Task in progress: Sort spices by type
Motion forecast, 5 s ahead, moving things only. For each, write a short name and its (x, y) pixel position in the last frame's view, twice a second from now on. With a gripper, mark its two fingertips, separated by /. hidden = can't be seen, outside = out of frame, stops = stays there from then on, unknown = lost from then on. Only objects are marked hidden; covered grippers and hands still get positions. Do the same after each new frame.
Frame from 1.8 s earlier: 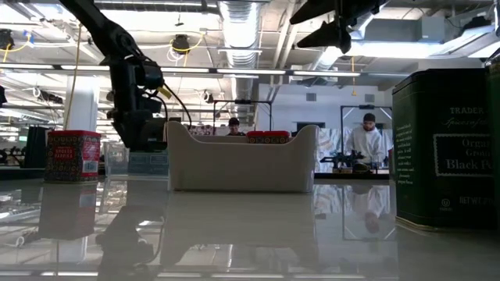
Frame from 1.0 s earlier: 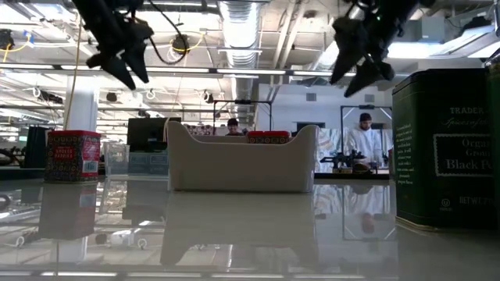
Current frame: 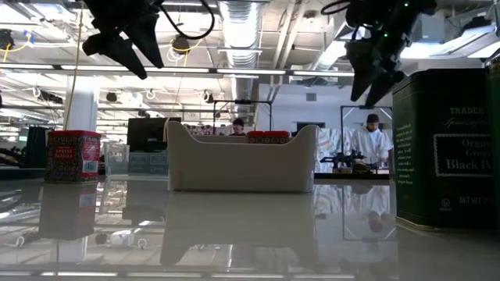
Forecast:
robot's left gripper: (147, 72)/(160, 63) (148, 66)/(151, 58) (151, 64)/(154, 56) (127, 77)/(127, 68) (129, 76)/(121, 70) (144, 69)/(141, 58) stops
robot's right gripper: (352, 102)/(365, 109) (351, 98)/(362, 106) (352, 91)/(361, 101) (348, 83)/(364, 98) (334, 52)/(349, 73) outside/(329, 26) outside outside outside/(458, 14) outside/(483, 47) outside

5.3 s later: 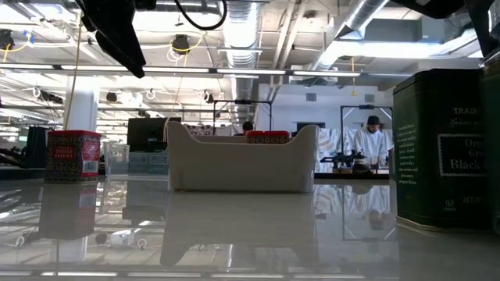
green black pepper tin: (494, 144) (473, 5) hidden hidden hidden hidden hidden hidden hidden hidden hidden
robot's left gripper: (142, 70)/(142, 58) (142, 70)/(142, 58) (142, 70)/(142, 58) (142, 70)/(142, 58) (141, 71)/(143, 57) (142, 71)/(144, 57) (143, 70)/(146, 57) (146, 68)/(148, 56) (148, 67)/(151, 54) stops

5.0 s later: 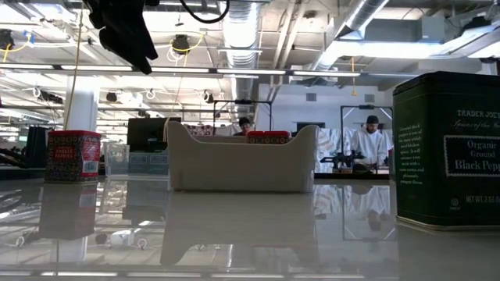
red smoked paprika tin: (73, 156) (73, 156) (73, 156) (73, 156) (73, 156) (73, 156) (85, 144) (135, 93) (191, 81) (213, 120) (217, 140)
robot's left gripper: (150, 66)/(154, 52) (129, 75)/(128, 63) (105, 77)/(76, 74) (88, 106)/(54, 99) (93, 122)/(62, 115) (89, 135)/(59, 129) (83, 135)/(62, 131) (137, 74)/(131, 64) (201, 53)/(201, 43) (216, 103)/(216, 97) (222, 118)/(222, 114)
robot's right gripper: outside outside (298, 2)/(325, 26) outside/(316, 21) outside/(313, 19) outside/(315, 20) outside/(334, 20) (371, 37)/(391, 46) (407, 63)/(415, 85) (419, 82)/(422, 107) (423, 82)/(424, 107)

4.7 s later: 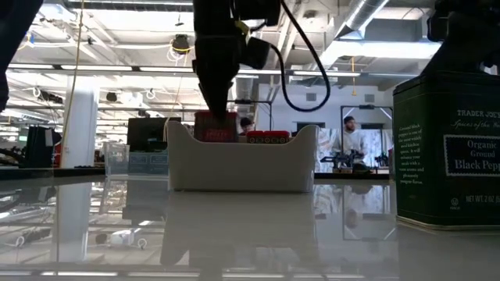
red smoked paprika tin: (216, 137) (218, 142) (220, 148) (221, 151) stops
robot's left gripper: (215, 117)/(214, 113) (214, 128)/(214, 125) (220, 133)/(219, 129) (220, 134)/(219, 129) (219, 134)/(220, 129) (219, 134)/(220, 129) (214, 126)/(215, 119) (208, 103)/(206, 92) (152, 86)/(149, 71) (148, 67)/(143, 50) (162, 56)/(159, 39)
robot's right gripper: (419, 81)/(421, 106) (423, 82)/(424, 107) (423, 82)/(424, 107) (423, 81)/(424, 107) (423, 82)/(424, 107) (425, 82)/(425, 107) (426, 82)/(426, 108) (408, 88)/(416, 112) (361, 64)/(373, 91) (336, 52)/(351, 69) (410, 65)/(421, 75)

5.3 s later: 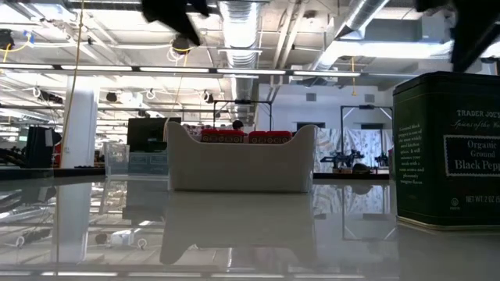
green black pepper tin: (456, 151) (456, 151) (456, 151) (456, 151) (456, 151) (456, 151) (456, 151) (451, 144) (437, 127) (329, 6) (188, 36)
robot's left gripper: (196, 35)/(202, 7) outside (389, 19)/outside (395, 31)/outside (406, 59)/outside (423, 80)/outside (412, 88)/(483, 49) (411, 102)/(461, 78) (411, 99)/(450, 80) outside (188, 31)/(183, 25)
robot's right gripper: (454, 65)/(455, 77) outside/(494, 85) outside outside/(498, 80) outside/(498, 80) outside/(498, 80) outside/(497, 79) outside/(497, 79) outside/(497, 79) outside/(486, 78) (466, 67)/(464, 84)

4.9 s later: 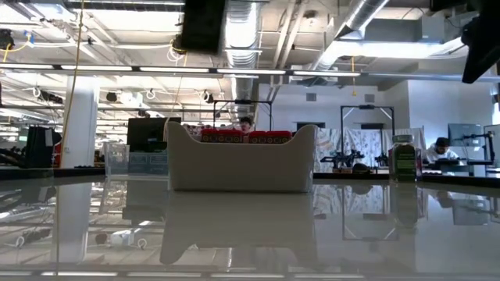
green black pepper tin: (203, 22) (128, 93) (130, 116) (138, 131) (144, 134) (145, 135) (144, 129) (140, 113) (136, 98) (144, 88) (159, 82)
robot's left gripper: (205, 13)/(200, 6) (131, 83)/(125, 82) (131, 109)/(126, 108) (143, 120)/(139, 120) (150, 124)/(146, 124) (148, 129)/(144, 129) (147, 130)/(143, 130) (148, 120)/(145, 120) (141, 94)/(138, 91) (127, 85)/(124, 82) (143, 84)/(140, 79)
robot's right gripper: (474, 65)/(469, 82) (438, 79)/(444, 91) (410, 84)/(423, 95) (411, 84)/(421, 95) (411, 84)/(421, 95) (410, 84)/(422, 95) (404, 86)/(417, 96) (391, 83)/(404, 94) (330, 72)/(339, 82) (266, 83)/(268, 84) (212, 55)/(215, 60)

